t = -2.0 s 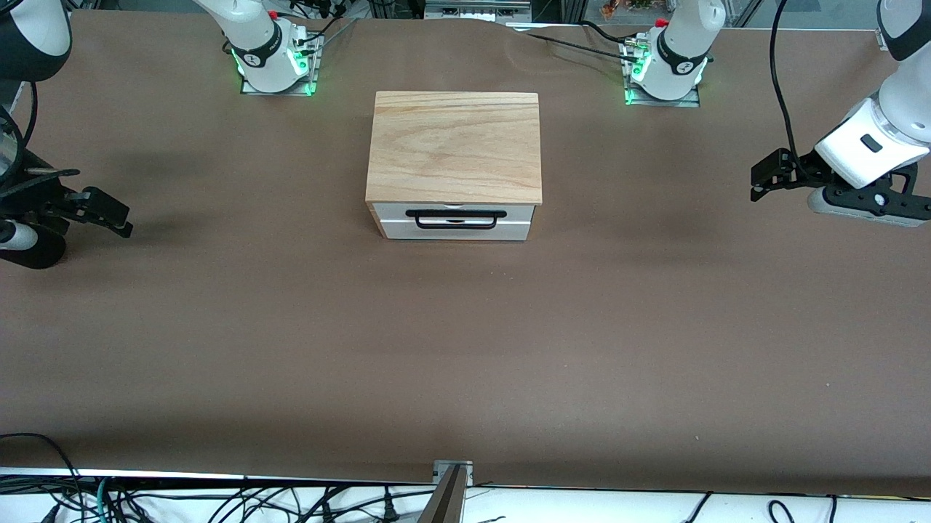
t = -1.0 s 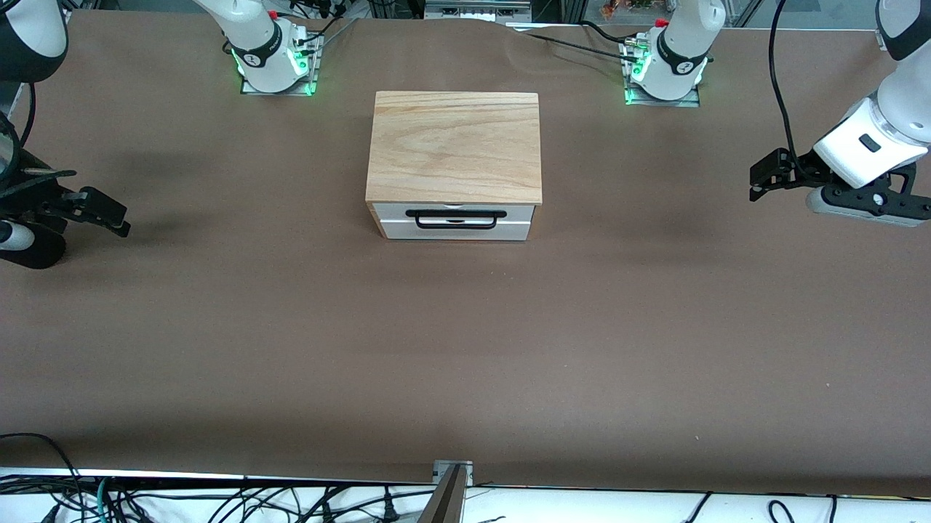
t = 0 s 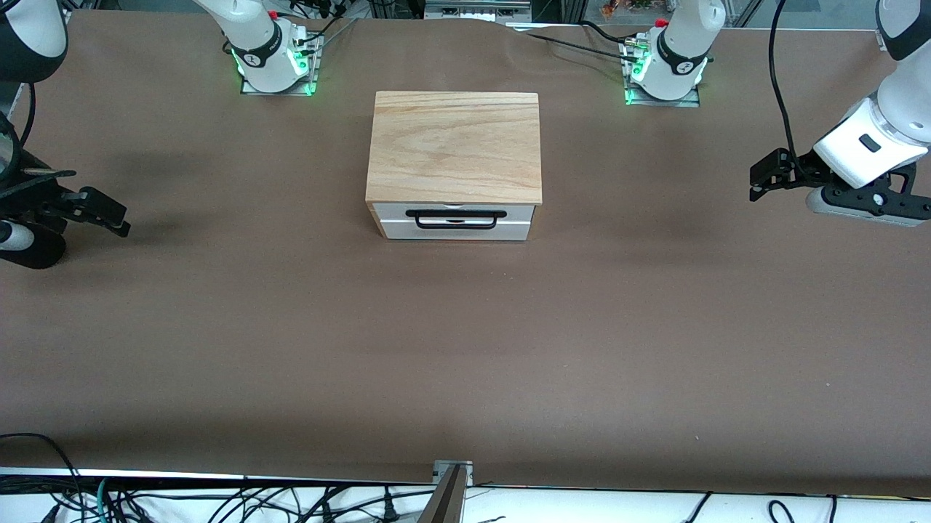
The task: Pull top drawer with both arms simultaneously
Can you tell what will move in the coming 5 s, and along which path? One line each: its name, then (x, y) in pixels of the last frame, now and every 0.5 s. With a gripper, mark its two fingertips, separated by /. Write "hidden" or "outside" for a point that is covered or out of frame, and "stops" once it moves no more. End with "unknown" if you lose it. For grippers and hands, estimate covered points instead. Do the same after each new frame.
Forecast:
robot's left gripper: (753, 196)/(811, 206) (753, 196)/(811, 205) (753, 196)/(811, 205) (753, 196)/(811, 205) (753, 196)/(811, 205) (722, 203)/(774, 214) (617, 221)/(650, 230) (525, 236)/(550, 242) (493, 237)/(505, 251) (480, 226)/(485, 240) (481, 215)/(484, 229)
robot's right gripper: (66, 228)/(123, 232) (66, 228)/(123, 232) (66, 228)/(123, 232) (65, 228)/(122, 232) (67, 229)/(124, 233) (116, 242)/(166, 244) (211, 249)/(236, 244) (284, 263)/(286, 252) (355, 252)/(351, 235) (403, 242)/(398, 224) (418, 234)/(414, 218)

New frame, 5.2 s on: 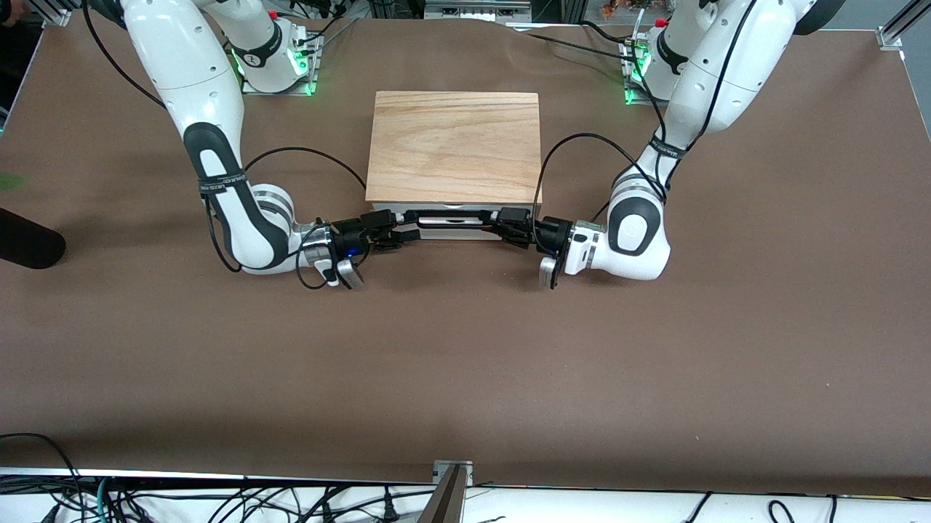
wooden top drawer with white front and black handle: (452, 166) (452, 166) (452, 172) (452, 183) (452, 201) (449, 233) stops
robot's left gripper: (479, 215)/(482, 224) (479, 217)/(480, 221) (479, 217)/(480, 220) (478, 225)/(479, 228) (475, 256)/(476, 258) (471, 292)/(472, 293) (471, 300)/(472, 301) (470, 294)/(475, 302) (475, 291)/(483, 302) (502, 295)/(520, 308) (566, 303)/(591, 323)
robot's right gripper: (420, 232)/(417, 216) (428, 226)/(426, 215) (430, 221)/(429, 217) (429, 228)/(428, 225) (426, 260)/(426, 257) (423, 294)/(423, 291) (424, 303)/(424, 301) (409, 326)/(407, 318) (380, 341)/(380, 331) (367, 351)/(371, 338) (371, 356)/(375, 352)

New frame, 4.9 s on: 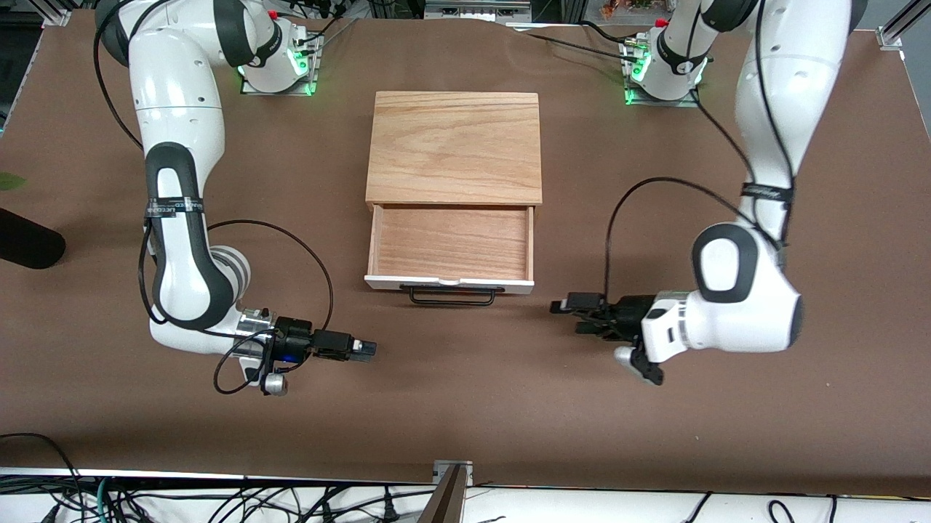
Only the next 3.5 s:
robot's left gripper: (552, 306)/(576, 325) (630, 289)/(665, 312) (689, 252)/(739, 272) (731, 210)/(788, 222) (738, 192)/(796, 203) (738, 186)/(796, 196) stops
robot's right gripper: (371, 355)/(375, 349) (368, 355)/(369, 364) (366, 357)/(366, 375) (326, 351)/(336, 364) (230, 305)/(263, 309) (131, 261)/(177, 261) (75, 215)/(130, 215) (46, 198)/(102, 200)

